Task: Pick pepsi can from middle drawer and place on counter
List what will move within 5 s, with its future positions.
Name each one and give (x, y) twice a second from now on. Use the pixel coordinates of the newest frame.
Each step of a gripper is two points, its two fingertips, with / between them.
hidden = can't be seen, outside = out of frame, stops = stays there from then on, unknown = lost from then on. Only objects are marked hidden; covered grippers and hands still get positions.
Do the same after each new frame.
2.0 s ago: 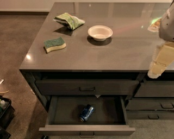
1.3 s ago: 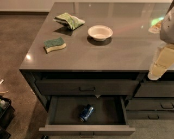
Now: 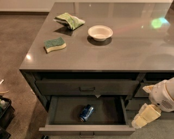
robot gripper: (135, 126)/(144, 88) (129, 129)/(141, 94) (119, 138)/(133, 107) (107, 138)/(121, 110) (102, 138)/(117, 111) (96, 138)/(111, 113) (92, 136)/(107, 111) (91, 134)/(107, 110) (90, 127)/(106, 104) (86, 122)/(102, 101) (84, 122)/(100, 101)

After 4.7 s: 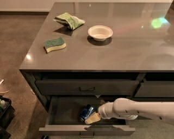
robot gripper: (86, 122)/(102, 101) (83, 122)/(99, 101) (80, 122)/(95, 101) (77, 122)/(92, 100) (78, 122)/(92, 100) (80, 122)/(93, 100) (81, 122)/(94, 100) (80, 122)/(95, 101) (79, 121)/(94, 101) (79, 122)/(93, 102) (80, 120)/(92, 104)

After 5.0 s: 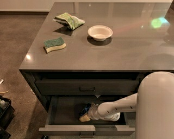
blue pepsi can: (86, 112) (86, 112) (92, 108) (100, 106) (106, 110) (110, 110) (108, 107) (101, 99) (93, 91) (91, 82) (96, 62)
robot gripper: (80, 120)/(92, 104) (81, 120)/(92, 104) (86, 117)/(97, 101) (94, 115)/(105, 98) (101, 119)/(111, 103) (104, 119)/(115, 102) (102, 118)/(114, 97) (93, 115)/(107, 86) (84, 109)/(98, 77) (84, 100)/(97, 67) (90, 78)/(101, 48)

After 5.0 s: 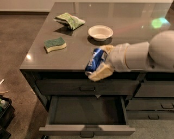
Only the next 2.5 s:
blue pepsi can: (96, 62) (89, 54) (83, 47) (83, 48) stops
robot gripper: (90, 78)/(101, 48) (85, 69)/(94, 41) (79, 61)/(87, 34) (79, 62)/(87, 36) (79, 64)/(89, 34) (80, 64)/(91, 31)

